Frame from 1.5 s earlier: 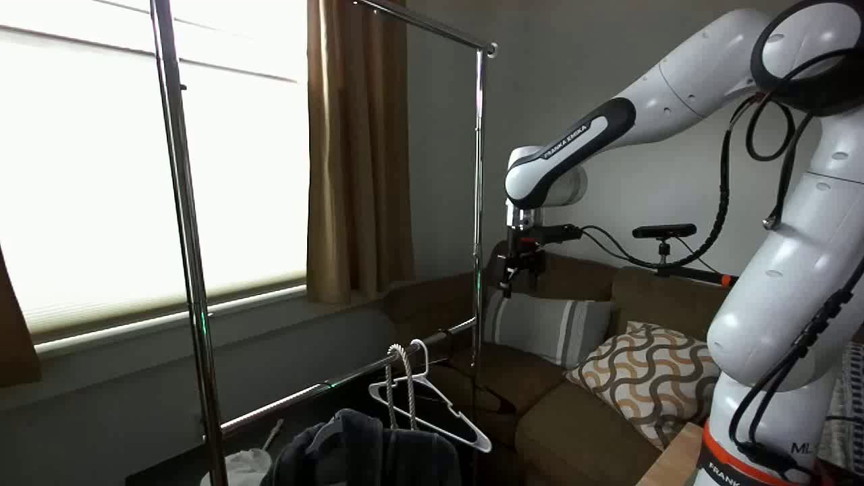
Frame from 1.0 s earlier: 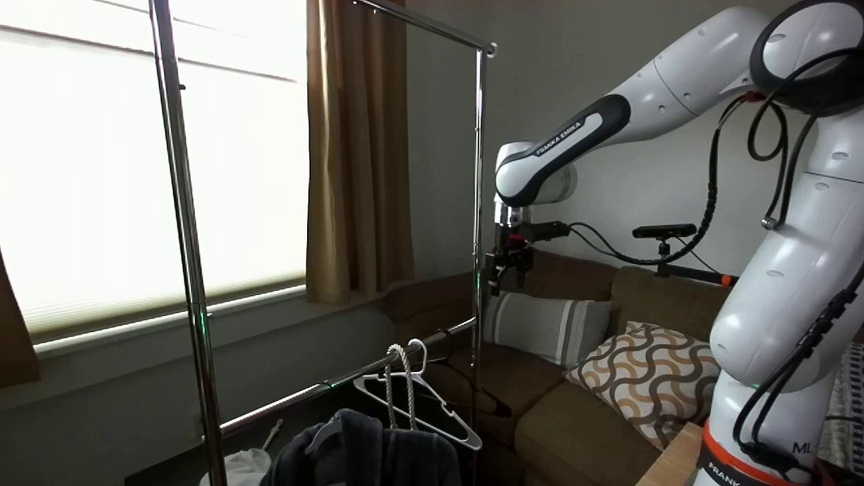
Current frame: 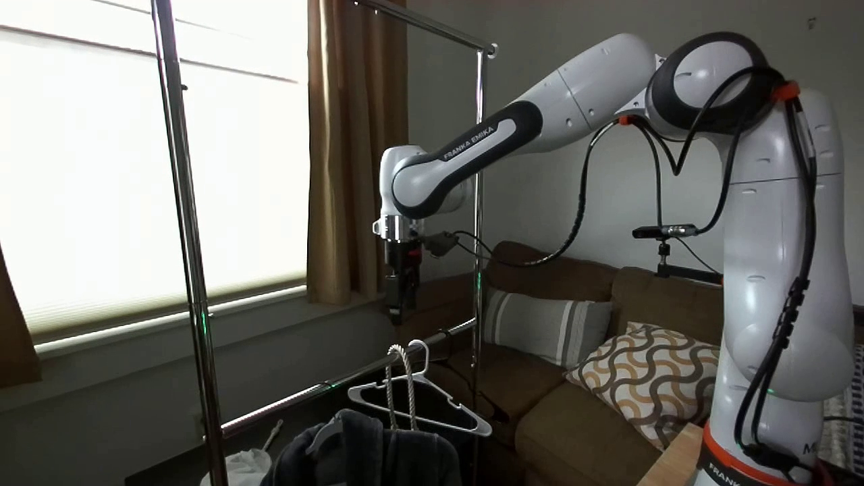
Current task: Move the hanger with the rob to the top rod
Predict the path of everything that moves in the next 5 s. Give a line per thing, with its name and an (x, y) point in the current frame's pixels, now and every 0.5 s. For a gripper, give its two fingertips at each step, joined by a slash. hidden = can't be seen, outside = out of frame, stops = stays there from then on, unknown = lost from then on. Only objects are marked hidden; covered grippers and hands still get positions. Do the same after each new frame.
dark grey robe with hanger: (362, 456) (362, 456) (362, 456) (362, 456) (362, 456) (362, 456) (361, 456) (357, 456) (354, 455) (359, 450) (374, 438)
gripper: (411, 305)/(399, 320) (412, 335)/(398, 349) (424, 394)/(402, 413) (421, 394)/(402, 419) (405, 397)/(389, 424) (404, 403)/(390, 431) (406, 422)/(396, 448) (401, 431)/(397, 439) (392, 433)/(391, 436) (384, 427)/(383, 430) (389, 401)/(388, 404)

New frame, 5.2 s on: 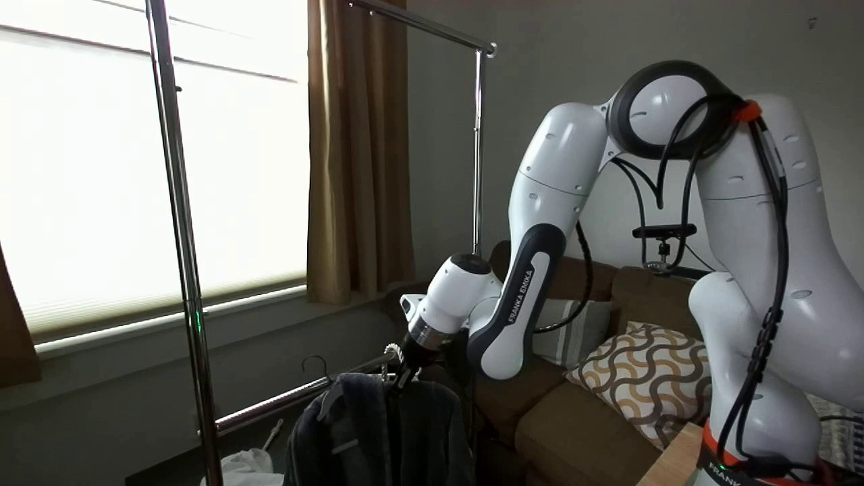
dark grey robe with hanger: (379, 433) (383, 433) (389, 432) (393, 425) (397, 413) (400, 406) (389, 402) (375, 399) (365, 387) (362, 371) (367, 361)
gripper: (392, 388)/(391, 391) (395, 386)/(394, 389) (408, 388)/(407, 392) (409, 368)/(409, 371) (405, 339)/(404, 342) (408, 322)/(408, 325) (390, 326)/(391, 329) (386, 306)/(386, 310) (383, 294)/(383, 298) (408, 257)/(407, 260) (408, 260)/(407, 263)

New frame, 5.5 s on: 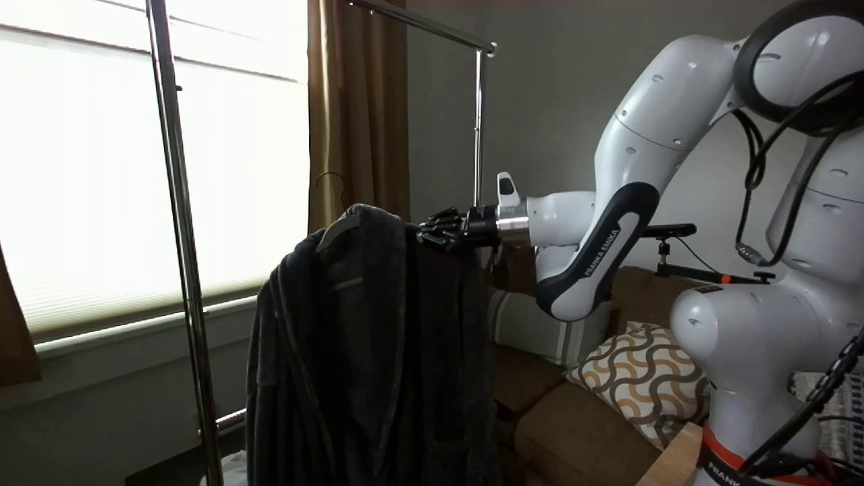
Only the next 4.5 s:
dark grey robe with hanger: (371, 354) (373, 333) (380, 313) (361, 284) (334, 254) (358, 258) (381, 262) (384, 265) stops
gripper: (406, 235)/(405, 237) (426, 189)/(425, 191) (430, 184)/(429, 186) (423, 100)/(422, 100) (433, 50)/(432, 49) (451, 47)/(450, 45) (436, 75)/(434, 73) (429, 77)/(424, 69) (431, 62)/(420, 59) (474, 49)/(451, 48)

